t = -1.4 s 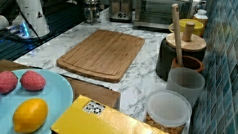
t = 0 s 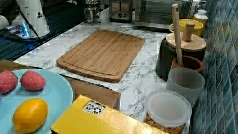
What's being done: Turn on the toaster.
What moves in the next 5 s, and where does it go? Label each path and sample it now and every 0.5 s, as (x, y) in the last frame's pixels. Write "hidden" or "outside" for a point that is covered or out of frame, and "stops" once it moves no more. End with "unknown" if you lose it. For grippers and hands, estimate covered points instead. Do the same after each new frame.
black toaster lever: (120, 1) (120, 1) (120, 1) (120, 1) (120, 1) (120, 1) (120, 2) (120, 5) (120, 7) (120, 8) (120, 9)

